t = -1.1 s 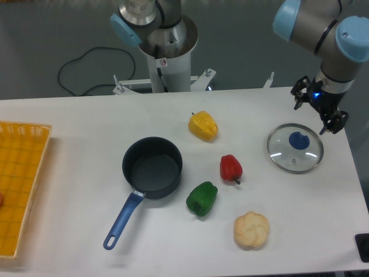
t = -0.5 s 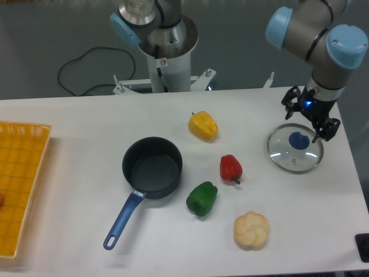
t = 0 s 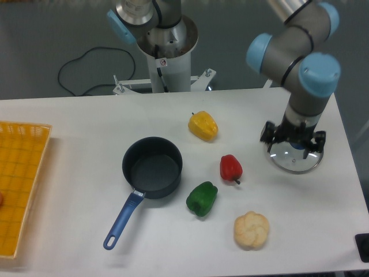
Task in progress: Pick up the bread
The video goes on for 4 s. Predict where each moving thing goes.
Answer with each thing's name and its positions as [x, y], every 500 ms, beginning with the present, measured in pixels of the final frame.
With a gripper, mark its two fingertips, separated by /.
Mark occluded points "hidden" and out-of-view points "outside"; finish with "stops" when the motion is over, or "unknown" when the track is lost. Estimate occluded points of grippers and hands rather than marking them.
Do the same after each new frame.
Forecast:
round pale bread: [251, 230] [251, 230] [251, 230] [251, 230] [251, 230] [252, 227] [252, 221] [254, 214] [263, 188]
gripper: [298, 157]/[266, 153] [288, 175]/[256, 178] [279, 198]/[249, 206] [265, 216]/[234, 224] [258, 219]/[228, 228] [251, 227]/[235, 232] [245, 228]/[243, 228] [244, 214]/[244, 214] [255, 182]/[255, 182]

